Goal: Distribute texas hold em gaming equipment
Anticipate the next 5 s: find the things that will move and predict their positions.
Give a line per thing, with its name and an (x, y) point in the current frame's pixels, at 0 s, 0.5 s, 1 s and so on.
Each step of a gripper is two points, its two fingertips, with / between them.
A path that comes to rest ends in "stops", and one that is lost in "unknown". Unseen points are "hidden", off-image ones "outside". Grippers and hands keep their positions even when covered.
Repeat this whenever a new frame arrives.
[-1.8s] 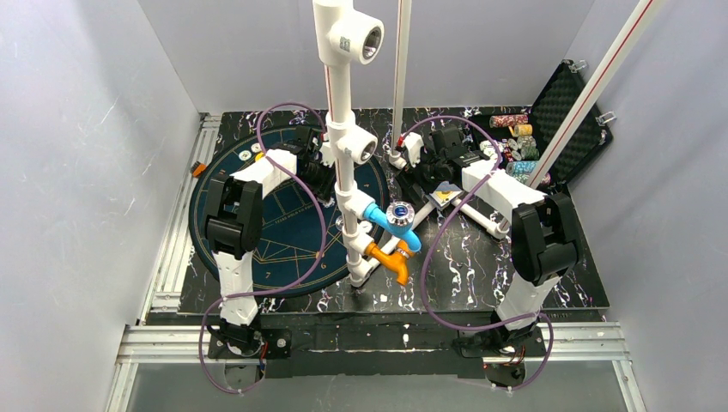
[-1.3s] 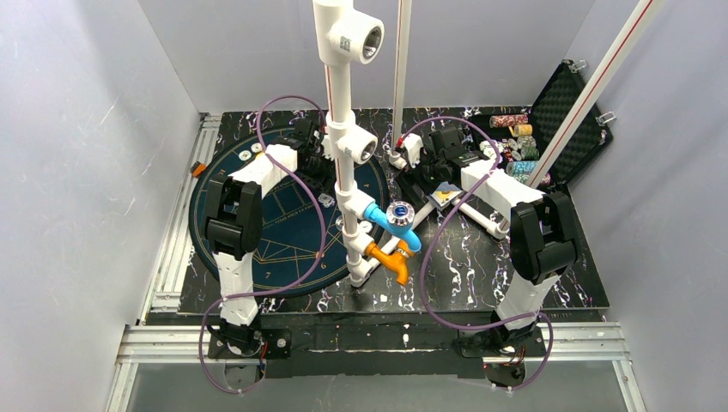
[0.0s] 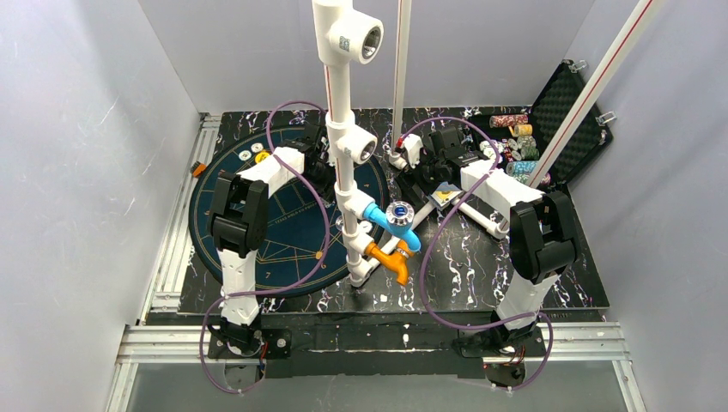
left gripper: (323, 200)/(333, 198) (323, 200)/(333, 198) (323, 197)/(333, 195) (322, 196)/(332, 194) (321, 196)/(331, 193) (319, 193)/(330, 190) (326, 191)/(336, 189) (345, 194)/(354, 194) (349, 206)/(358, 208) (349, 216)/(358, 218) (350, 225)/(359, 229)

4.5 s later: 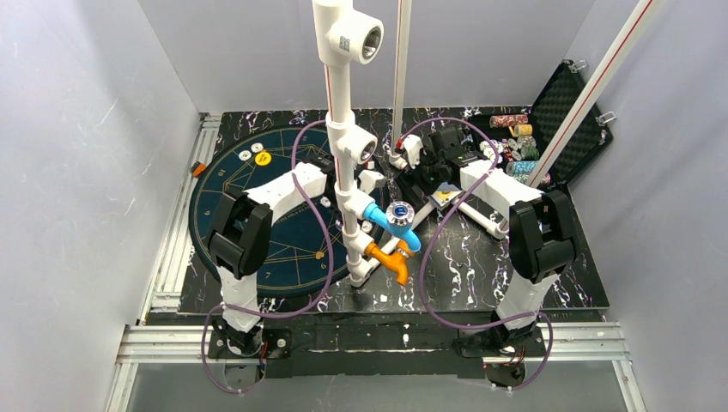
white poker chip: (328, 201) hidden hidden (328, 201) (328, 201) (328, 201) (328, 201) (328, 201) (328, 201) hidden (214, 239)
left gripper: (349, 216)/(358, 219) (350, 225)/(359, 229) (336, 213)/(346, 214) (321, 200)/(331, 198) (322, 201)/(332, 198) (322, 201)/(333, 199) (323, 201)/(333, 199) (322, 201)/(333, 199) (307, 205)/(317, 203) (255, 219)/(265, 218) (215, 235)/(227, 232)

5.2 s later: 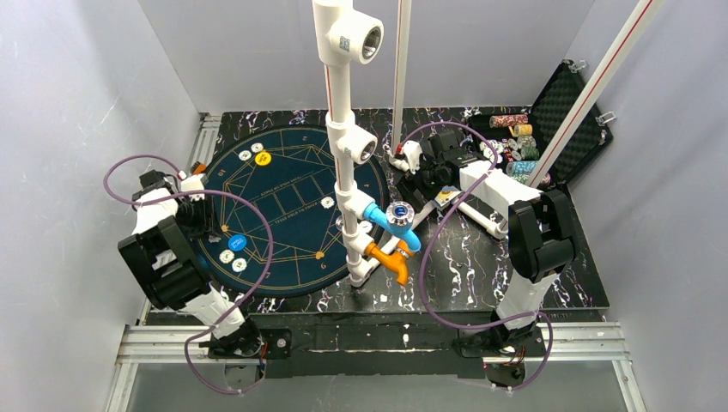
left gripper: (207, 239)/(220, 236) (209, 242)/(222, 238) (218, 230)/(236, 228) (249, 218)/(267, 217) (292, 207)/(308, 205) (321, 201)/(334, 197) (322, 203)/(333, 199) (316, 198)/(327, 196) (290, 180)/(301, 177) (270, 158)/(282, 156) (266, 146)/(277, 145)

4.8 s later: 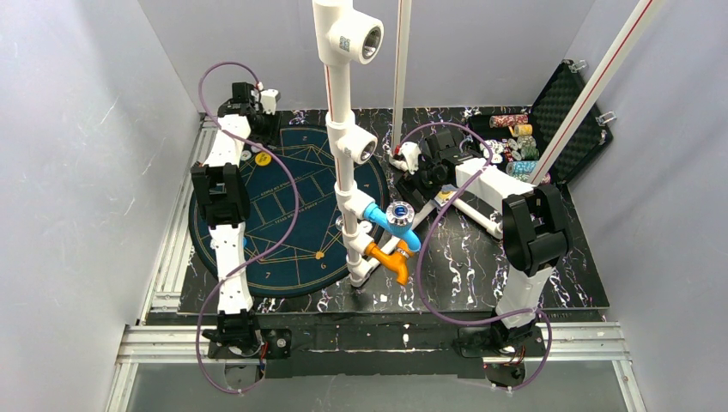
blue playing card box: (445, 196) (445, 196) (445, 196) (445, 196) (441, 201) (440, 201) (439, 202) hidden hidden hidden (403, 192)
left gripper: (266, 147)/(278, 146) (265, 144)/(276, 142) (265, 146)/(281, 145) (265, 140)/(285, 139) (283, 152)/(299, 151) (297, 162)/(312, 162) (302, 168)/(317, 168) (305, 170)/(320, 170) (307, 171)/(322, 169) (314, 172)/(325, 167) (347, 182)/(352, 172)
right gripper: (400, 190)/(415, 207) (400, 190)/(415, 207) (399, 190)/(414, 207) (402, 188)/(417, 205) (418, 190)/(433, 205) (439, 197)/(450, 211) (439, 196)/(449, 210) (436, 194)/(446, 207) (434, 193)/(444, 205) (431, 189)/(442, 201) (407, 186)/(415, 199)

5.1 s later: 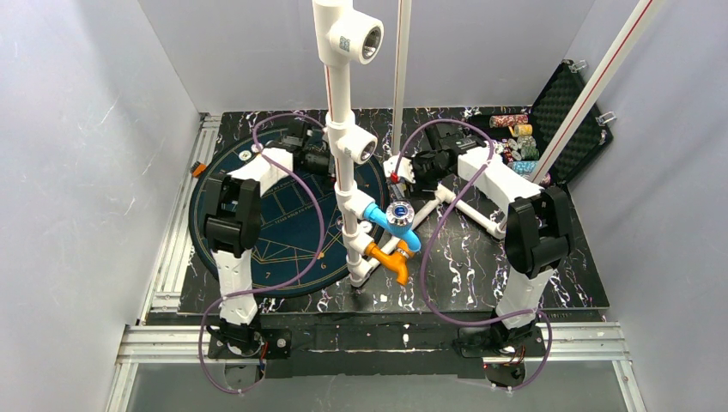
blue playing card box: (396, 191) (389, 191) (387, 191) (389, 190) (390, 190) (391, 188) (391, 185) (390, 177) (390, 176) (392, 183) (392, 186)
left gripper: (355, 184)/(359, 174) (376, 195)/(381, 182) (381, 199)/(385, 185) (381, 198)/(385, 186) (381, 198)/(384, 188) (381, 195)/(384, 186) (379, 191)/(382, 182) (379, 185)/(382, 177) (379, 184)/(382, 176) (356, 179)/(359, 166) (335, 176)/(338, 163)
right gripper: (400, 186)/(407, 199) (392, 187)/(399, 200) (388, 186)/(395, 199) (395, 179)/(402, 192) (397, 174)/(401, 185) (394, 173)/(398, 181) (391, 173)/(397, 180) (386, 172)/(392, 180) (386, 173)/(391, 180) (388, 179)/(393, 186) (389, 181)/(394, 188)

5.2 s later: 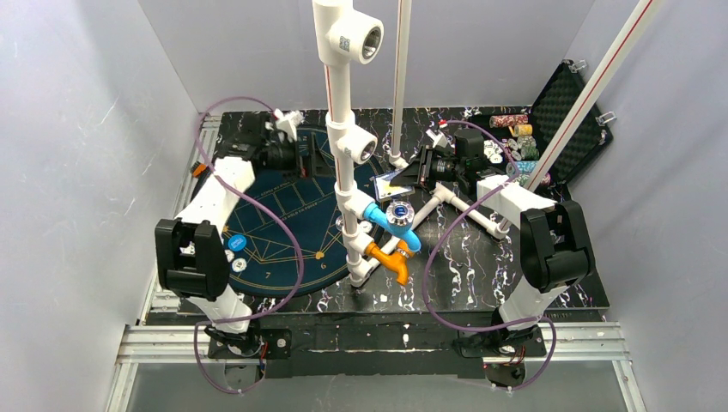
blue playing card box: (392, 186) (391, 183) (388, 190) (389, 191) (390, 191) (391, 185) (391, 181) (390, 187) (387, 200) stops
left gripper: (328, 176)/(330, 164) (371, 187)/(372, 176) (380, 190)/(385, 179) (381, 192)/(386, 182) (382, 193)/(385, 185) (380, 190)/(384, 183) (380, 188)/(383, 181) (379, 194)/(382, 187) (374, 206)/(378, 198) stops
right gripper: (389, 181)/(394, 188) (388, 178)/(393, 186) (384, 182)/(388, 190) (383, 182)/(388, 190) (383, 181)/(388, 189) (384, 177)/(389, 185) (384, 172)/(390, 181) (388, 171)/(394, 181) (402, 180)/(409, 192) (412, 200)/(427, 216) (404, 207)/(419, 223)

